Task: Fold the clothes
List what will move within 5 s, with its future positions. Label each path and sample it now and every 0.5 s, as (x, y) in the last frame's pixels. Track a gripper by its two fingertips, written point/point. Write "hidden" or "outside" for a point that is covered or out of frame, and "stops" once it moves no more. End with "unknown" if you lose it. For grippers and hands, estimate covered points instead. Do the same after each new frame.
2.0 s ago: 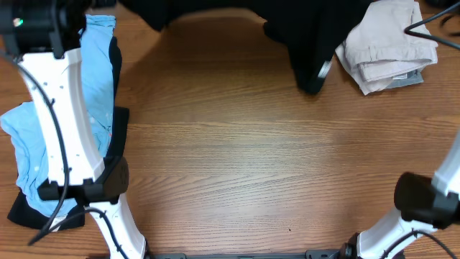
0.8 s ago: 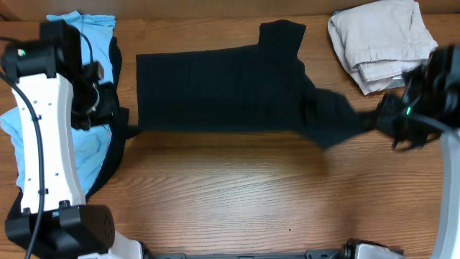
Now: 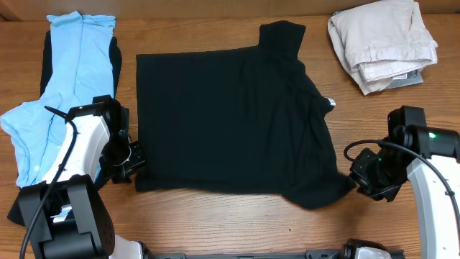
black T-shirt: (236, 121) (236, 127) (236, 127) (238, 127) (241, 128) (243, 130) stops
robot's left gripper: (132, 181)/(144, 175) (122, 157)/(153, 142) (129, 130)/(159, 120) (131, 129)/(161, 119) (131, 132)/(161, 122) (123, 126)/(155, 115) (96, 131)/(136, 114) (118, 186)/(146, 160) (136, 201)/(154, 177) (141, 213)/(157, 189) (147, 201)/(150, 196)
robot's right gripper: (348, 182)/(358, 190) (339, 132)/(358, 142) (314, 105)/(331, 109) (326, 118)/(326, 119) (355, 140)/(356, 141) (366, 125)/(376, 135) (365, 134)/(385, 146) (331, 154)/(368, 178) (317, 172)/(349, 193) (316, 171)/(348, 191) (316, 170)/(347, 190)

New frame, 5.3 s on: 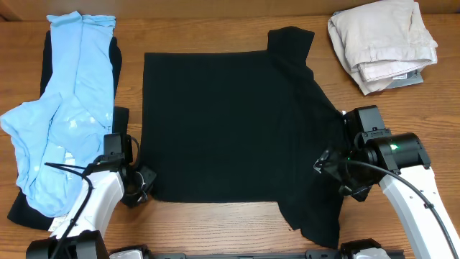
black T-shirt: (245, 129) (248, 123) (248, 123) (248, 123) (244, 123) (234, 120) (226, 103) (230, 102) stops
robot's left gripper: (148, 188)/(148, 188) (141, 155)/(141, 155) (139, 156)/(139, 155) (139, 160)/(139, 159) (139, 165)/(139, 165) (119, 159)/(119, 159) (106, 141)/(106, 141) (114, 118)/(114, 118) (126, 95)/(126, 95) (125, 83)/(139, 76) (113, 109)/(142, 92)
robot's right gripper: (318, 170)/(344, 188) (304, 189)/(327, 205) (286, 217)/(310, 228) (280, 221)/(300, 227) (287, 233)/(304, 240) (304, 221)/(304, 221) (317, 151)/(318, 151) (313, 125)/(313, 125) (310, 120)/(310, 120) (304, 110)/(315, 112) (300, 112)/(332, 119)

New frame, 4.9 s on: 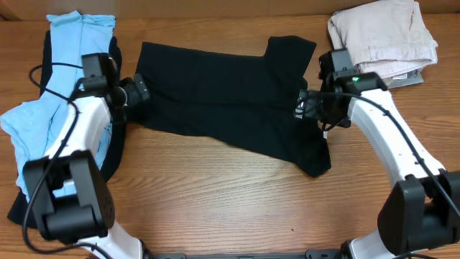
black T-shirt: (232, 100) (232, 100) (232, 100) (232, 101) (230, 103) (229, 104) (228, 104) (227, 105) (227, 105) (229, 112) (235, 128)
robot's left gripper: (116, 104)/(144, 89) (121, 128)/(151, 116) (125, 117)/(149, 111) (136, 118)/(139, 118) (133, 129)/(133, 129) (132, 132)/(132, 132) (118, 146)/(145, 140) (129, 110)/(162, 106) (146, 124)/(175, 123) (146, 142)/(175, 137) (146, 173)/(178, 167)
robot's right gripper: (299, 112)/(331, 119) (295, 147)/(324, 152) (295, 152)/(322, 158) (301, 165)/(319, 169) (305, 159)/(312, 161) (324, 134)/(324, 134) (316, 113)/(339, 118) (289, 101)/(312, 102) (288, 117)/(309, 119) (290, 139)/(313, 144) (305, 161)/(328, 172)

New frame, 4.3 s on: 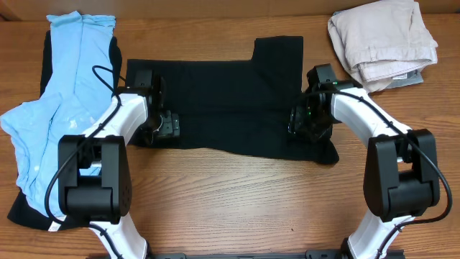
black T-shirt: (227, 105) (233, 122) (238, 138) (240, 145) stops
robot's left gripper: (146, 138)/(174, 134) (145, 153)/(176, 148) (146, 189)/(180, 182) (138, 147)/(173, 141) (118, 104)/(150, 94) (128, 102)/(156, 96) (135, 98)/(150, 95) (143, 99)/(143, 99) (143, 101)/(143, 101) stops
robot's right gripper: (290, 133)/(311, 137) (296, 151)/(319, 159) (310, 168)/(335, 180) (321, 121)/(351, 129) (316, 77)/(345, 79) (313, 83)/(340, 85) (315, 81)/(337, 82) (314, 66)/(332, 67) (305, 70)/(322, 71) (301, 74)/(316, 74) (303, 74)/(312, 75)

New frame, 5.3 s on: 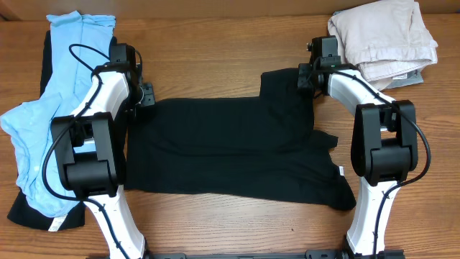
black T-shirt: (240, 145) (240, 145) (238, 150) (237, 158) (237, 164) (239, 168) stops
robot's left gripper: (143, 106)/(143, 106) (139, 105)/(139, 105) (133, 113)/(133, 113) (129, 121)/(129, 121) (128, 130)/(128, 130) (129, 166)/(142, 166) (116, 159)/(152, 155) (131, 153)/(161, 146) (125, 161)/(157, 154) (119, 165)/(149, 159) (127, 169)/(148, 165)
robot's right gripper: (308, 77)/(309, 77) (317, 67)/(317, 67) (325, 105)/(325, 105) (340, 126)/(340, 126) (338, 153)/(338, 153) (344, 167)/(350, 170) (338, 161)/(359, 170) (335, 153)/(356, 161) stops

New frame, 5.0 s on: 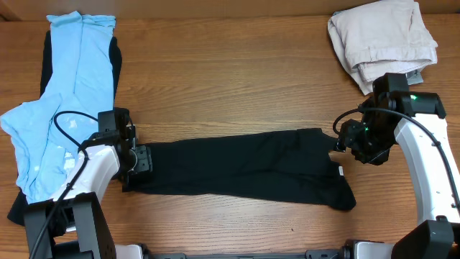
black T-shirt: (239, 168) (236, 168) (234, 168) (229, 166) (232, 164) (238, 163) (244, 164) stops
robot's left gripper: (127, 169)/(148, 165) (125, 170)/(148, 165) (135, 165)/(139, 164) (131, 164)/(133, 164) (140, 132)/(141, 132) (178, 141)/(179, 141) (201, 138)/(229, 147) (196, 137)/(227, 147) (178, 109)/(211, 116) (171, 108)/(204, 115) (169, 108)/(202, 115)
robot's right gripper: (335, 150)/(356, 158) (335, 152)/(356, 159) (335, 152)/(356, 159) (335, 151)/(356, 158) (335, 149)/(356, 157) (335, 149)/(356, 157) (335, 149)/(356, 157) (330, 149)/(351, 157) (306, 165)/(329, 177) (295, 167)/(317, 177) (294, 171)/(316, 179)

